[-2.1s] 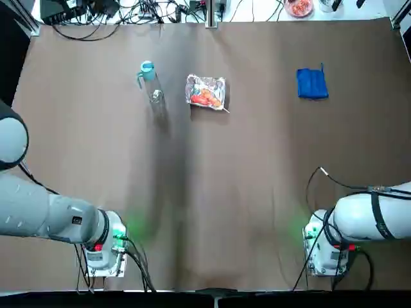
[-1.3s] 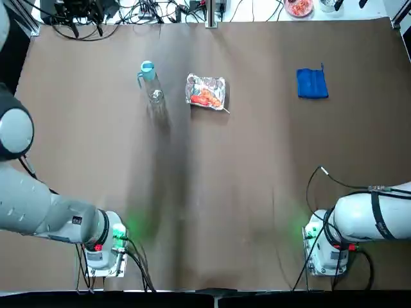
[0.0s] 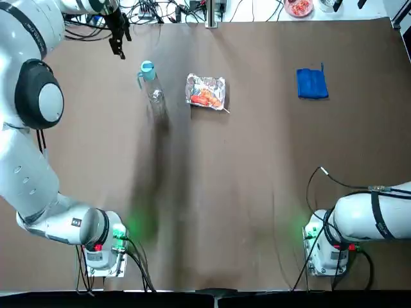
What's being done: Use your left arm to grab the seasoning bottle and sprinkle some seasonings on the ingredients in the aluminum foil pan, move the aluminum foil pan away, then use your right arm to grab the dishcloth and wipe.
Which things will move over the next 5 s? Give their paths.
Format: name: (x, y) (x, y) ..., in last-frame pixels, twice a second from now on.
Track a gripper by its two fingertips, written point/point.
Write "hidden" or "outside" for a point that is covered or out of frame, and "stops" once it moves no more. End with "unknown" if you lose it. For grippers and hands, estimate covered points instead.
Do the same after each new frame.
clear seasoning bottle with teal cap: (152, 83) (152, 83) (152, 83) (152, 83) (152, 83) (152, 83) (152, 83) (152, 83) (151, 78) (150, 70) (148, 63)
left gripper: (124, 59)/(130, 41) (129, 71)/(135, 53) (134, 83)/(139, 65) (137, 90)/(142, 73) (137, 90)/(141, 75) (138, 90)/(141, 77) (138, 89)/(140, 80) (139, 89)/(140, 82) (138, 83)/(139, 78) (138, 76)/(139, 71) (137, 70)/(138, 64)

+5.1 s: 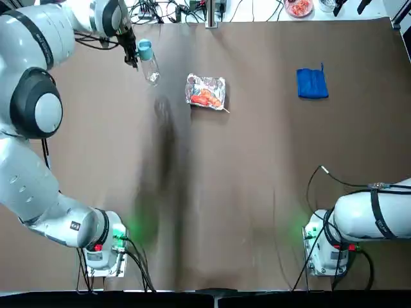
clear seasoning bottle with teal cap: (148, 62) (150, 50) (153, 43) (159, 46) (163, 54) (163, 63) (166, 72) (168, 78) stops
left gripper: (137, 69)/(138, 64) (137, 56)/(138, 51) (138, 47)/(140, 42) (144, 49)/(146, 44) (149, 54)/(151, 50) (152, 63)/(154, 59) (158, 70)/(160, 67) (163, 74)/(165, 71) (167, 74)/(169, 71) stops
right gripper: (335, 17)/(359, 14) (335, 17)/(358, 15) (335, 17)/(358, 15) (335, 17)/(358, 15) (335, 17)/(358, 15) (334, 21)/(357, 19) (333, 24)/(356, 23) (323, 36)/(344, 36) (305, 58)/(323, 58) (306, 65)/(321, 64) (304, 71)/(317, 70)

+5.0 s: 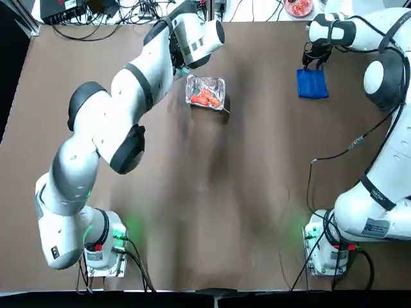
clear seasoning bottle with teal cap: (170, 78) (170, 63) (152, 40) (136, 45) (136, 60) (138, 69) stops
blue dishcloth: (312, 83) (312, 83) (312, 83) (312, 83) (312, 84) (312, 85) (311, 82) (311, 70) (309, 65) (304, 64) (299, 62)
left gripper: (170, 73)/(171, 69) (159, 62)/(162, 58) (137, 42)/(138, 37) (122, 47)/(124, 42) (124, 63)/(125, 58) (126, 71)/(127, 66) (127, 73)/(129, 64) (124, 66)/(129, 50) (123, 56)/(131, 39) (140, 64)/(152, 53) (157, 73)/(173, 68)
right gripper: (304, 71)/(317, 70) (304, 77)/(315, 75) (304, 80)/(315, 79) (305, 81)/(314, 80) (307, 81)/(312, 81) (309, 79)/(312, 79) (311, 73)/(313, 73) (310, 62)/(313, 62) (308, 56)/(311, 56) (303, 54)/(306, 54) (298, 53)/(301, 53)

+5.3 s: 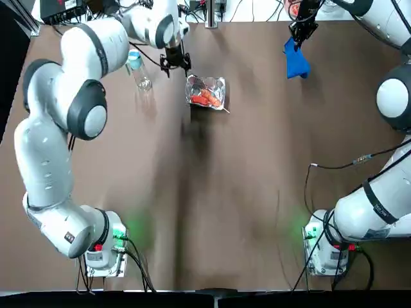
aluminum foil pan with food: (205, 92) (205, 92) (205, 92) (205, 93) (207, 101) (210, 114) (205, 128) (208, 134) stops
blue dishcloth: (296, 61) (296, 61) (296, 61) (296, 62) (291, 63) (279, 67) (243, 85) (222, 93) (215, 98) (209, 102) (207, 102)
left gripper: (169, 78)/(187, 78) (175, 92)/(191, 91) (181, 99)/(191, 99) (185, 100)/(189, 99) (188, 105)/(190, 104) (190, 115)/(192, 114) (184, 129)/(187, 128) (187, 136)/(190, 135) (172, 109)/(182, 107) (158, 82)/(174, 79) (139, 58)/(159, 55)
right gripper: (295, 51)/(297, 51) (295, 51)/(297, 51) (295, 52)/(297, 52) (295, 53)/(297, 53) (289, 54)/(292, 54) (278, 58)/(280, 58) (244, 73)/(246, 73) (224, 81)/(227, 81) (216, 89)/(219, 89) (208, 96)/(210, 96) (206, 96)/(208, 96)

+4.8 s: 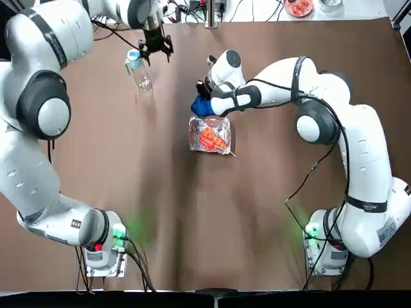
blue dishcloth: (205, 105) (211, 95) (216, 92) (213, 94) (220, 92) (231, 93) (252, 87) (290, 79) (313, 78) (312, 84) (304, 89)
left gripper: (150, 66)/(169, 63) (121, 45)/(142, 42) (80, 22)/(105, 20) (83, 26)/(107, 24) (85, 29)/(109, 27) (82, 29)/(107, 27) stops
right gripper: (203, 100)/(205, 100) (211, 89)/(214, 89) (216, 84)/(219, 84) (213, 87)/(216, 87) (220, 85)/(222, 85) (231, 83)/(234, 83) (254, 75)/(256, 75) (289, 69)/(292, 69) (311, 69)/(313, 69) (310, 75)/(313, 75) (300, 80)/(303, 80)

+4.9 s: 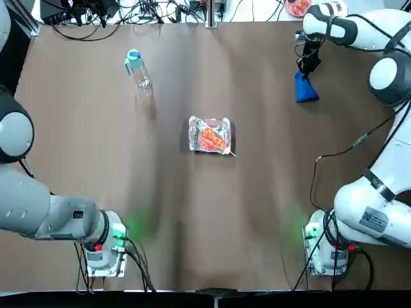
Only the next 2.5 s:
right gripper: (302, 80)/(305, 80) (296, 81)/(299, 81) (299, 79)/(309, 79) (303, 49)/(319, 46) (308, 19)/(329, 13) (310, 17)/(331, 9)

